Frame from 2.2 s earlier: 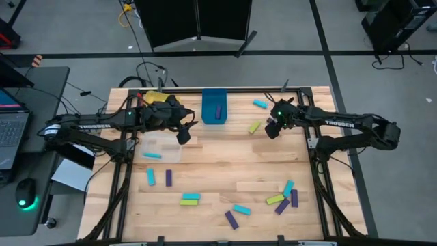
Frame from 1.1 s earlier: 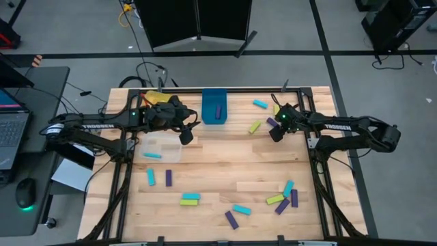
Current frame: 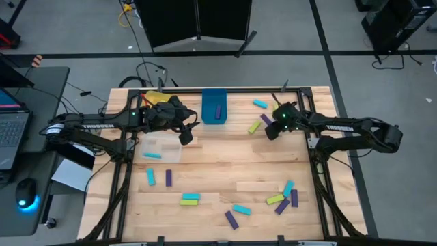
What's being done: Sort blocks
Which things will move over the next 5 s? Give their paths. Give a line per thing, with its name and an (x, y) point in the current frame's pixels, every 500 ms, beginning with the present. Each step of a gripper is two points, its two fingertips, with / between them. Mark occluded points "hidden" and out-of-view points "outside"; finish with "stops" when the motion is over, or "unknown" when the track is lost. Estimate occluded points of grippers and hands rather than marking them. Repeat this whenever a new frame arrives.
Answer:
purple block: (267, 120) (239, 103) hidden (208, 113) hidden hidden hidden hidden hidden hidden hidden
robot's left gripper: (196, 113)/(200, 122) (197, 109)/(201, 119) (196, 109)/(200, 119) (194, 110)/(199, 119) (213, 116)/(217, 124) (243, 118)/(248, 126) (251, 119)/(255, 126) (254, 119)/(259, 128) (254, 123)/(259, 133) (253, 126)/(258, 134) (253, 128)/(255, 131)
robot's right gripper: (267, 126)/(270, 124) (239, 110)/(241, 107) (217, 105)/(221, 101) (230, 93)/(235, 85) (258, 101)/(263, 95) (260, 108)/(264, 101) (270, 107)/(274, 100) stops

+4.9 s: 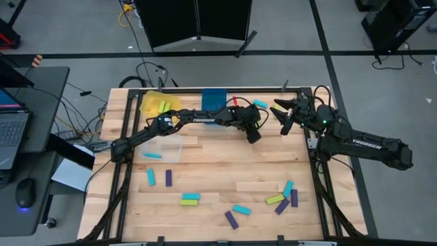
lime green block: hidden hidden hidden (260, 111) (263, 109) (267, 109) (242, 104) hidden hidden (167, 109) (167, 109)
robot's left gripper: (253, 127)/(255, 131) (256, 126)/(258, 130) (260, 118)/(262, 122) (250, 107)/(251, 111) (257, 106)/(259, 111) (265, 109)/(266, 113) (240, 102)/(242, 105) (180, 100)/(184, 101) (162, 101)/(168, 102) (160, 98)/(168, 101) (169, 91)/(177, 95)
robot's right gripper: (270, 108)/(274, 100) (270, 108)/(274, 100) (280, 102)/(283, 94) (284, 102)/(287, 93) (282, 103)/(286, 94) (283, 103)/(287, 94) (285, 103)/(289, 94) (285, 102)/(289, 93) (283, 103)/(286, 95) (272, 111)/(274, 103) (263, 110)/(269, 102)

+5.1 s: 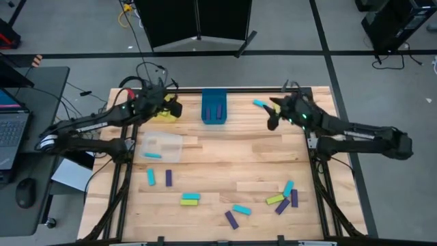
turquoise block: (260, 104) (260, 104) (261, 104) (265, 105) (261, 107) (244, 112) (225, 118) (196, 133) (174, 149) (169, 152) (168, 152)
robot's left gripper: (170, 92)/(178, 96) (177, 100)/(185, 106) (179, 102)/(186, 108) (178, 102)/(186, 108) (178, 102)/(186, 108) (178, 102)/(186, 108) (178, 91)/(186, 96) (166, 81)/(174, 87) (163, 83)/(171, 89) (164, 84)/(171, 90) (165, 88)/(173, 94)
robot's right gripper: (263, 105)/(269, 98) (258, 102)/(264, 95) (257, 104)/(262, 96) (258, 108)/(262, 102) (258, 108)/(260, 105) (253, 105)/(254, 102) (219, 123)/(219, 119) (189, 133)/(188, 129) (166, 149)/(165, 144) (165, 150)/(163, 141) (188, 124)/(188, 114)

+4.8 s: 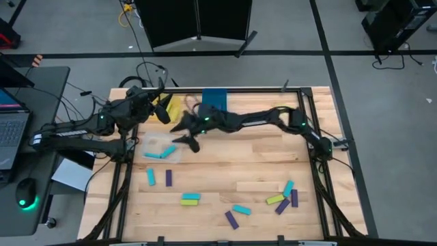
robot's left gripper: (165, 88)/(173, 94) (179, 99)/(186, 106) (207, 120)/(210, 129) (227, 155)/(224, 165) (241, 183)/(236, 193) (245, 194)/(239, 205) (247, 198)/(242, 212) (247, 202)/(242, 216) (246, 203)/(242, 217) (245, 205)/(242, 215) (244, 207)/(243, 212)
robot's right gripper: (172, 140)/(171, 130) (217, 115)/(220, 106) (254, 109)/(258, 101) (262, 108)/(267, 100) (269, 106)/(274, 98) (269, 111)/(273, 102) (267, 119)/(270, 110) (267, 121)/(269, 112) stops

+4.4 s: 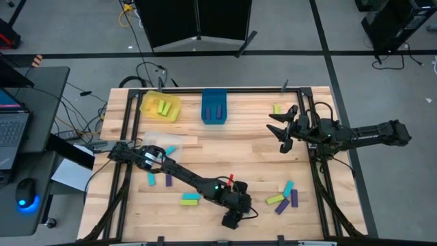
turquoise block: hidden hidden hidden (252, 192) (241, 161) hidden hidden hidden hidden (162, 146) (162, 146)
robot's left gripper: (246, 205)/(242, 216) (244, 207)/(243, 212) (247, 205)/(245, 210) (254, 188)/(252, 193) (246, 157)/(245, 163) (196, 135)/(197, 140) (166, 139)/(167, 144) (163, 142)/(166, 147) (165, 139)/(170, 148) (181, 130)/(186, 141) (186, 130)/(190, 140)
robot's right gripper: (267, 125)/(269, 115) (267, 124)/(270, 114) (267, 124)/(270, 114) (272, 118)/(275, 108) (279, 112)/(283, 102) (279, 108)/(285, 99) (280, 103)/(287, 95) (278, 104)/(284, 96) (267, 113)/(271, 105) (244, 149)/(245, 137) (226, 191)/(227, 178)

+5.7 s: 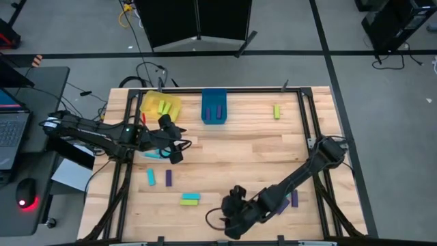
purple block: hidden (231, 219) (231, 219) (231, 219) hidden hidden hidden (223, 185) (211, 148) hidden hidden
robot's left gripper: (187, 131)/(191, 141) (187, 131)/(191, 142) (188, 131)/(191, 142) (188, 131)/(191, 142) (188, 131)/(191, 142) (188, 131)/(191, 142) (188, 131)/(191, 142) (189, 131)/(192, 142) (194, 124)/(199, 134) (173, 108)/(176, 118) (160, 97)/(158, 108)
robot's right gripper: (220, 219)/(224, 205) (228, 222)/(234, 209) (229, 224)/(236, 212) (230, 225)/(237, 214) (234, 220)/(238, 213) (235, 217)/(237, 212) (232, 210)/(235, 205) (224, 192)/(227, 187) (210, 150)/(214, 146) (211, 118)/(214, 114) (214, 100)/(217, 97)

